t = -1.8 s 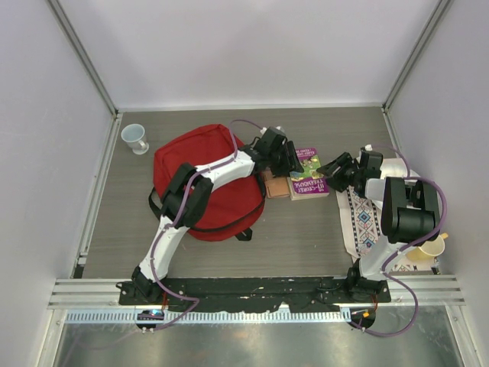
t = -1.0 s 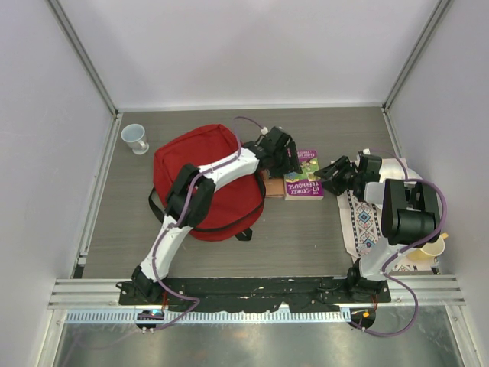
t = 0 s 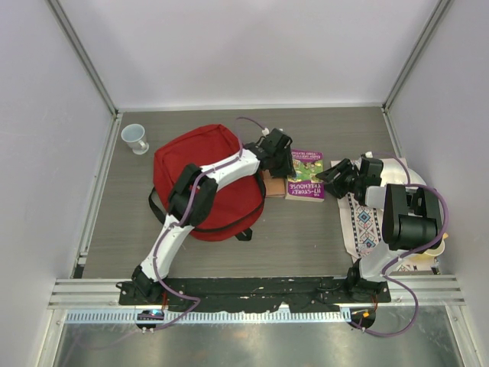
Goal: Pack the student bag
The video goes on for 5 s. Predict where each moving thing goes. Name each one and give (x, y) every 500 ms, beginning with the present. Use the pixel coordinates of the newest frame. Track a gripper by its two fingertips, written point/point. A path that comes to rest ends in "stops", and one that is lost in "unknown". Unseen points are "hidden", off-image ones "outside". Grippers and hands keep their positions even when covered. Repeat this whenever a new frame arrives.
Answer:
purple paperback book: (305, 175) (306, 174) (306, 173) (306, 173) (306, 173) (308, 166) (314, 160) (319, 158) (319, 161) (316, 161) (313, 158)
robot's left gripper: (289, 178)/(297, 176) (293, 177)/(302, 174) (300, 175)/(308, 172) (299, 176)/(306, 174) (301, 175)/(304, 174) (304, 166)/(306, 166) (307, 160)/(310, 160) (310, 161)/(312, 160) (278, 154)/(298, 152) (285, 154)/(304, 152) (286, 156)/(305, 153)
robot's right gripper: (316, 176)/(322, 186) (316, 176)/(322, 186) (315, 176)/(322, 186) (315, 177)/(321, 187) (313, 175)/(321, 187) (321, 165)/(327, 179) (319, 158)/(321, 170) (319, 159)/(319, 163) (320, 165)/(321, 169) (318, 159)/(318, 163) (313, 163)/(314, 167)

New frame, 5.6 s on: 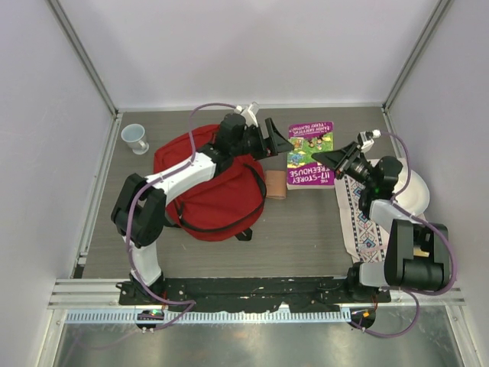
purple paperback book: (310, 155) (304, 156) (299, 157) (291, 160) (279, 158) (248, 155) (244, 160) (248, 152) (253, 152) (258, 152) (299, 159)
robot's left gripper: (278, 153)/(293, 147) (286, 142)/(297, 137) (287, 144)/(290, 143) (279, 146)/(282, 144) (268, 141)/(272, 140) (234, 142)/(238, 140) (228, 149)/(232, 146) (231, 142)/(233, 139) (236, 142)/(239, 139) (234, 148)/(244, 138) (222, 172)/(246, 174)
robot's right gripper: (312, 156)/(311, 159) (305, 156)/(303, 161) (300, 158)/(298, 162) (299, 157)/(296, 165) (297, 155)/(308, 161) (295, 166)/(306, 174) (276, 172)/(285, 180) (266, 171)/(273, 180) (262, 165)/(265, 171) (266, 165)/(268, 168) (301, 169)/(306, 172)

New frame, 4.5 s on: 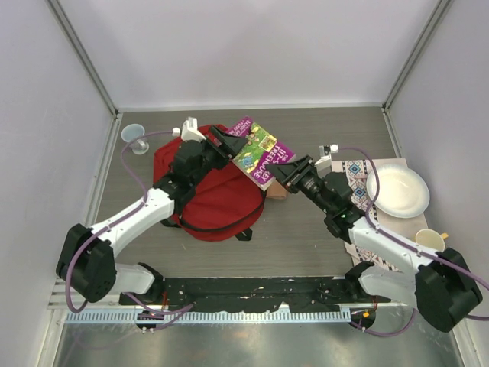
purple paperback book: (258, 152) (303, 160) (310, 164) (313, 167) (313, 167) (313, 167) (312, 168) (311, 170) (311, 170) (307, 171) (294, 173)
robot's left gripper: (233, 149)/(245, 138) (224, 176)/(247, 180) (235, 202)/(255, 215) (241, 211)/(251, 219) (245, 211)/(245, 211) (242, 206)/(254, 215) (245, 209)/(256, 218) (247, 213)/(253, 217) (249, 214)/(249, 215) (236, 183)/(236, 184) (225, 155)/(225, 155)
robot's right gripper: (267, 165)/(269, 168) (304, 170)/(308, 173) (312, 173)/(316, 177) (312, 175)/(317, 179) (313, 175)/(318, 179) (313, 175)/(318, 179) (313, 176)/(317, 180) (312, 177)/(317, 180) (312, 177)/(317, 181) (308, 179)/(312, 182) (303, 184)/(306, 186)

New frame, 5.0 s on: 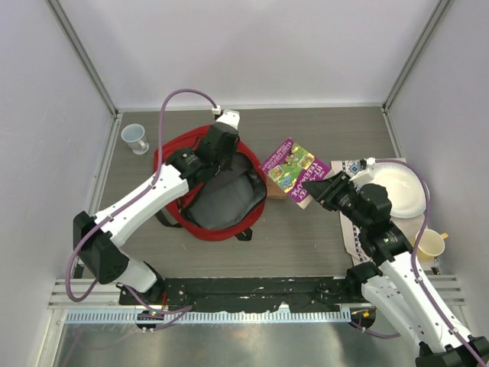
purple paperback book: (296, 172) (275, 186) (252, 192) (237, 182) (229, 179) (217, 176) (213, 177) (211, 176) (208, 171) hidden hidden
robot's left gripper: (225, 156)/(225, 156) (219, 143)/(219, 143) (225, 145)/(226, 145) (226, 146)/(226, 146) (226, 149)/(226, 149) (224, 149)/(224, 149) (221, 154)/(221, 154) (220, 156)/(221, 156) (221, 157)/(221, 157) (221, 166)/(221, 166) (222, 172)/(222, 172)
robot's right gripper: (304, 184)/(308, 186) (290, 193)/(294, 195) (270, 196)/(272, 199) (251, 185)/(254, 188) (237, 181)/(240, 185) (213, 179)/(216, 183) (212, 182)/(219, 190) (219, 189)/(223, 192) (211, 183)/(213, 185) (224, 186)/(234, 190) (253, 201)/(263, 205)

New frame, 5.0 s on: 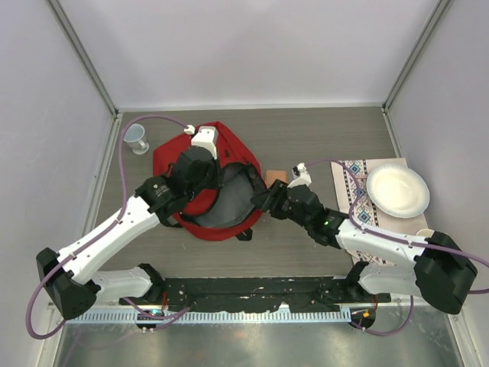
brown leather wallet: (276, 184) (276, 184) (276, 184) (276, 184) (276, 184) (276, 184) (276, 184) (278, 184) (288, 183) (293, 183) (296, 183)
robot's left gripper: (221, 171)/(222, 171) (224, 176)/(224, 176) (228, 180)/(228, 180) (234, 188)/(234, 188) (246, 206)/(250, 208) (212, 191)/(238, 198) (165, 194)/(193, 188) (153, 209)/(179, 198) (163, 209)/(188, 197) (169, 207)/(186, 199) (178, 205)/(179, 204)
robot's right gripper: (252, 199)/(262, 203) (251, 211)/(260, 216) (248, 206)/(253, 209) (257, 211)/(257, 211) (260, 214)/(263, 216) (263, 202)/(278, 208) (272, 182)/(285, 187) (268, 182)/(286, 183) (284, 182)/(304, 183) (269, 185)/(288, 188) (254, 203)/(268, 211)

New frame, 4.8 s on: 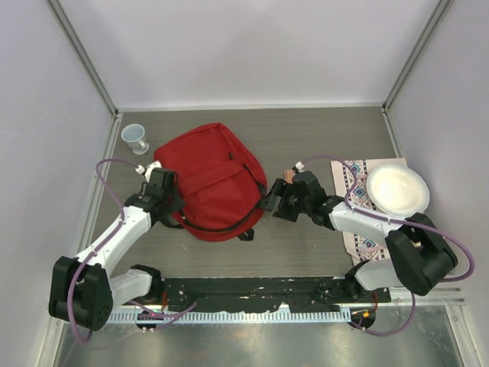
red backpack: (210, 181) (214, 180) (218, 179) stops
robot's left gripper: (176, 205)/(180, 203) (184, 206)/(184, 206) (200, 206)/(200, 205) (201, 207)/(203, 206) (186, 214)/(202, 202) (176, 210)/(190, 197) (181, 207)/(193, 195) (188, 203)/(193, 198) (190, 202)/(193, 200) stops
robot's right gripper: (259, 207)/(274, 214) (251, 195)/(264, 203) (278, 182)/(278, 182) (287, 181)/(301, 184) (251, 191)/(264, 190) (229, 209)/(237, 208) (208, 211)/(217, 209) (202, 212)/(212, 209) (201, 217)/(210, 214) (204, 213)/(205, 213) (207, 213)/(207, 213)

